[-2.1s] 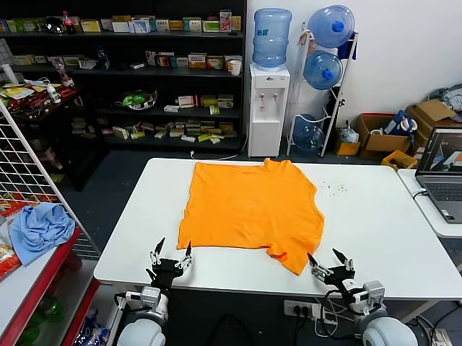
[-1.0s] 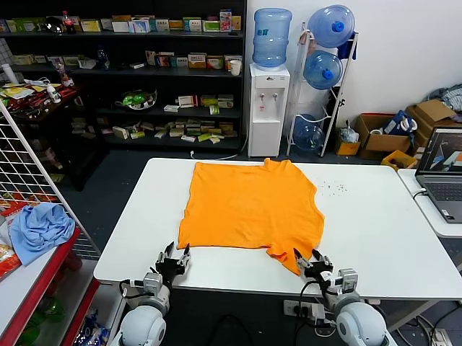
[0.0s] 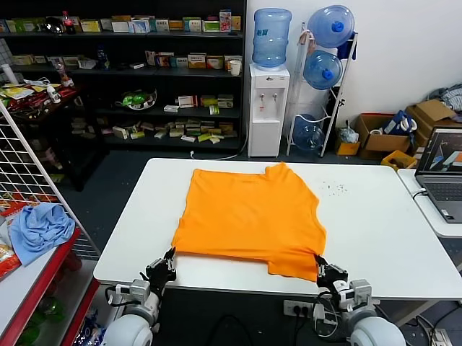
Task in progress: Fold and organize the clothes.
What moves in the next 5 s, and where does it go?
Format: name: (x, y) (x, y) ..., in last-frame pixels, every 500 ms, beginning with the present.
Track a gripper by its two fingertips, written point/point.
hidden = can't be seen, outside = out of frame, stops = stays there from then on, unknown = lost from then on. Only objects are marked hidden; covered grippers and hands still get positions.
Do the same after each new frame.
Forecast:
orange T-shirt: (252, 218) (255, 224) (254, 216) (254, 210) (255, 210) (255, 211) (255, 212) (257, 221) (257, 229) (257, 237) (257, 239)
robot's left gripper: (173, 247)/(174, 247) (174, 251)/(176, 252) (182, 234)/(183, 234) (188, 221)/(190, 221) (176, 226)/(191, 230) (170, 232)/(191, 236) (182, 238)/(189, 240) (179, 245)/(181, 245) (177, 266)/(179, 267) (169, 253)/(187, 258) (171, 225)/(196, 232)
robot's right gripper: (320, 257)/(318, 257) (324, 251)/(322, 252) (321, 225)/(319, 225) (317, 217)/(313, 217) (332, 227)/(313, 231) (334, 238)/(315, 241) (330, 244)/(326, 245) (340, 251)/(338, 251) (348, 270)/(344, 271) (357, 248)/(335, 252) (350, 214)/(324, 216)

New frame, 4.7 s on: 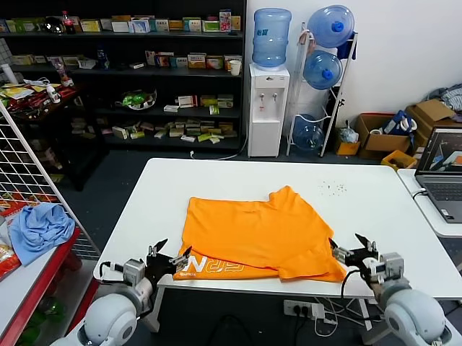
orange T-shirt: (257, 239) (257, 239) (257, 239) (256, 237) (251, 233) (247, 233) (248, 244) (251, 248) (251, 249) (250, 248) (227, 244)
robot's left gripper: (168, 243)/(192, 250) (178, 214)/(202, 220) (185, 195)/(207, 199) (185, 199)/(203, 202) (189, 203)/(193, 204) (184, 200)/(185, 200) (177, 219)/(178, 219) (174, 238)/(183, 240) (166, 244)/(190, 246) (176, 250)/(187, 251) (162, 243)/(164, 243)
robot's right gripper: (358, 233)/(331, 237) (340, 203)/(316, 206) (323, 195)/(302, 196) (304, 197)/(293, 198) (298, 195)/(297, 196) (303, 190)/(301, 190) (320, 222)/(318, 222) (329, 238)/(319, 240) (334, 240)/(309, 246) (336, 235)/(310, 241) (339, 228)/(312, 232)

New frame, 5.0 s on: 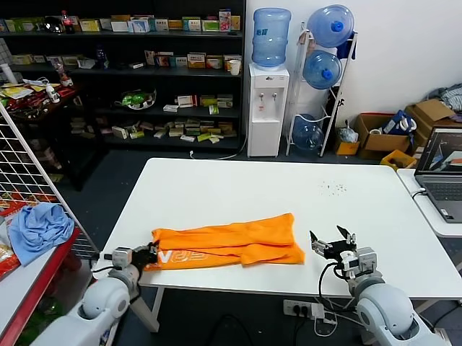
orange T-shirt: (227, 244) (183, 236) (199, 237) (212, 237) (212, 238) (212, 238) (212, 238) (212, 238) (213, 238) (205, 236) (176, 231)
robot's left gripper: (162, 243)/(164, 243) (116, 215)/(118, 216) (156, 215)/(159, 215) (207, 220)/(209, 220) (233, 220)/(244, 220) (216, 218)/(240, 219) (181, 219)/(204, 223) (174, 230)/(195, 233) (176, 233)/(194, 235) (183, 232)/(189, 232) (159, 224)/(161, 224)
robot's right gripper: (339, 228)/(312, 232) (338, 225)/(311, 229) (337, 226)/(310, 229) (344, 227)/(316, 230) (345, 225)/(317, 228) (345, 225)/(318, 228) (348, 229)/(320, 232) (349, 230)/(321, 233) (347, 229)/(320, 232) (346, 228)/(318, 231) (338, 226)/(310, 230)

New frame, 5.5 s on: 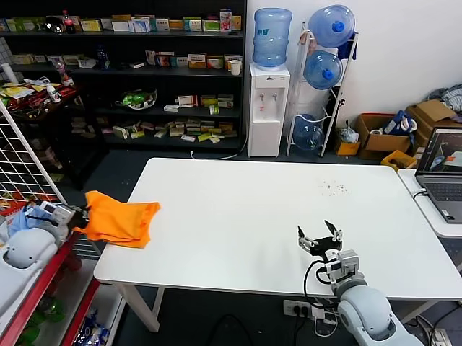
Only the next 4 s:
orange T-shirt: (118, 221) (105, 216) (93, 205) (94, 200) (122, 205) (160, 214) (199, 222) (212, 226) (217, 227)
robot's left gripper: (98, 208)/(100, 209) (75, 192)/(77, 193) (83, 187)/(84, 188) (65, 172)/(66, 173) (117, 195)/(119, 196) (174, 215)/(175, 216) (226, 222)/(228, 223) (255, 217)/(267, 218) (220, 210)/(246, 214)
robot's right gripper: (328, 222)/(301, 227) (323, 224)/(296, 229) (324, 225)/(297, 230) (321, 227)/(294, 232) (324, 231)/(296, 236) (331, 233)/(303, 238) (339, 233)/(311, 238) (345, 230)/(316, 234) (347, 226)/(319, 231)

